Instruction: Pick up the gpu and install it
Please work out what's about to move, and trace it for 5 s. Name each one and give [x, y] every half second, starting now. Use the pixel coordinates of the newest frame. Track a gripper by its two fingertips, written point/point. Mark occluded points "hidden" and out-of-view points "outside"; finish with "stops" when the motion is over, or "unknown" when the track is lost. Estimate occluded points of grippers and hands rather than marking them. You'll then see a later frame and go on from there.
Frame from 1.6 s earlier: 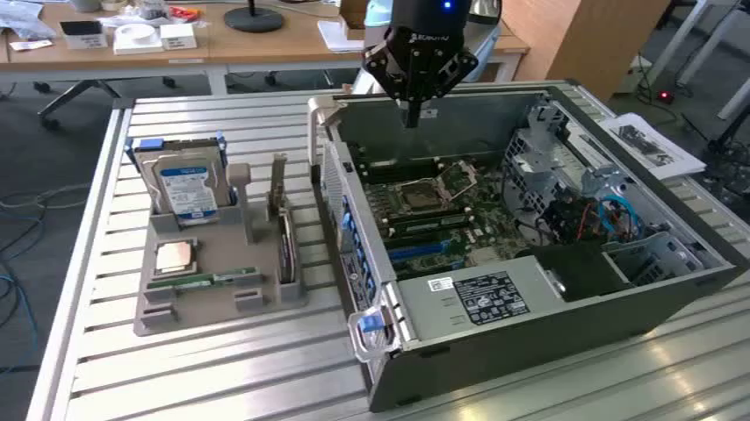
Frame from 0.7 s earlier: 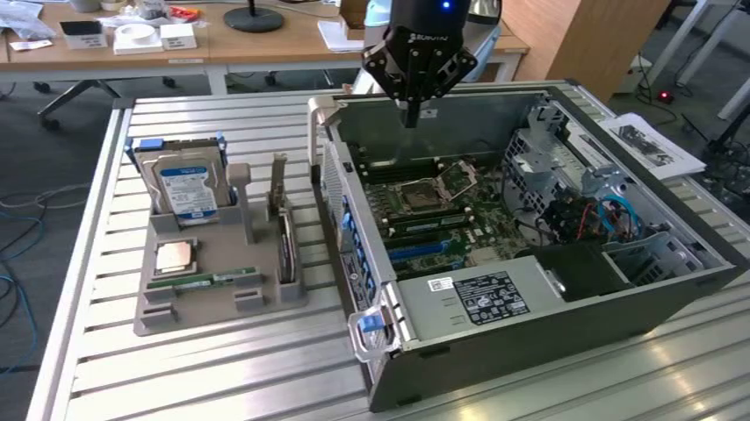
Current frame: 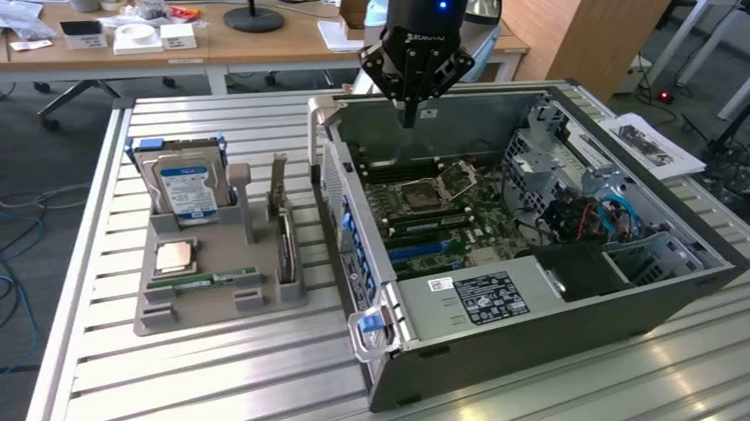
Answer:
gripper: [405, 124]/[405, 124] [403, 124]/[402, 124] [399, 124]/[399, 124] [396, 125]/[395, 125] [392, 125]/[391, 125] [386, 125]/[386, 125] [383, 126]/[383, 126] [380, 126]/[380, 126] [374, 126]/[374, 127] [368, 127]/[367, 127] [362, 128]/[361, 128]

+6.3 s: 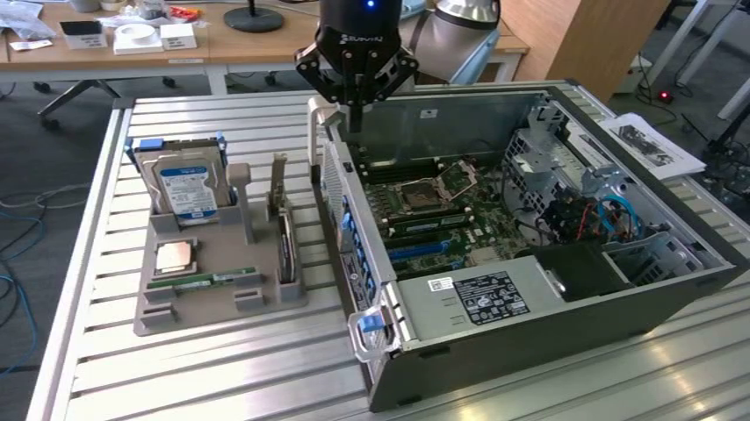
gripper: [353, 129]/[353, 129] [351, 129]/[351, 129] [346, 129]/[346, 129] [344, 129]/[344, 129] [342, 129]/[342, 129] [338, 130]/[338, 130] [334, 130]/[334, 130] [330, 131]/[329, 131] [324, 131]/[323, 131] [316, 132]/[315, 132] [306, 133]/[306, 133]

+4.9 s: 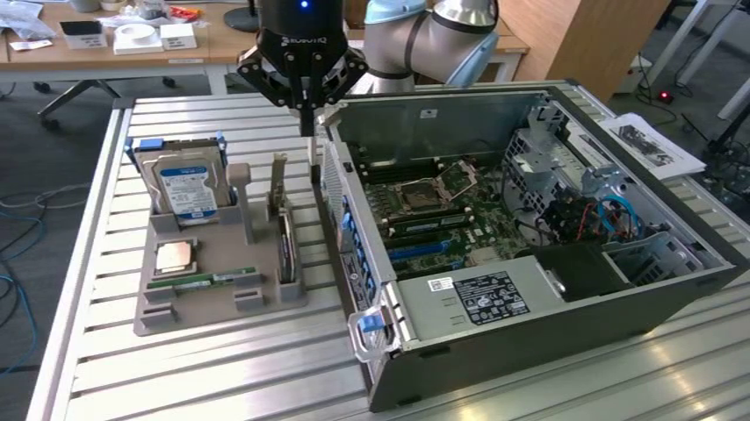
gripper: [308, 133]/[308, 133] [299, 134]/[299, 134] [292, 135]/[291, 135] [285, 135]/[284, 135] [277, 136]/[277, 136] [274, 137]/[273, 137] [270, 137]/[269, 137] stops

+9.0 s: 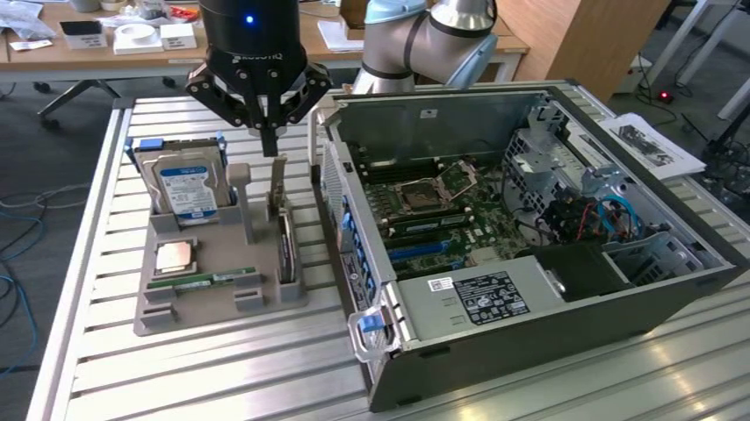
gripper: [271, 153]/[271, 153] [272, 153]/[270, 153] [283, 152]/[259, 154] [289, 151]/[253, 153] [291, 150]/[250, 153] [292, 150]/[249, 153] [295, 149]/[246, 152] [295, 151]/[247, 154] [295, 154]/[247, 158] [295, 158]/[248, 161] [295, 162]/[249, 166]

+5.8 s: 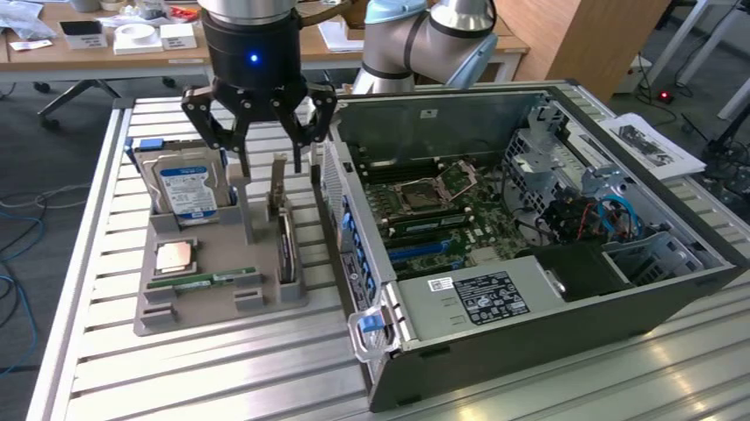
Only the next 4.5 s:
gripper: [296, 169]/[250, 172] [296, 172]/[250, 176] [296, 176]/[251, 180] [296, 180]/[252, 184] [297, 184]/[252, 188] [297, 188]/[253, 192] [297, 193]/[254, 196] [297, 197]/[255, 201] [298, 202]/[256, 206] [298, 205]/[256, 209]

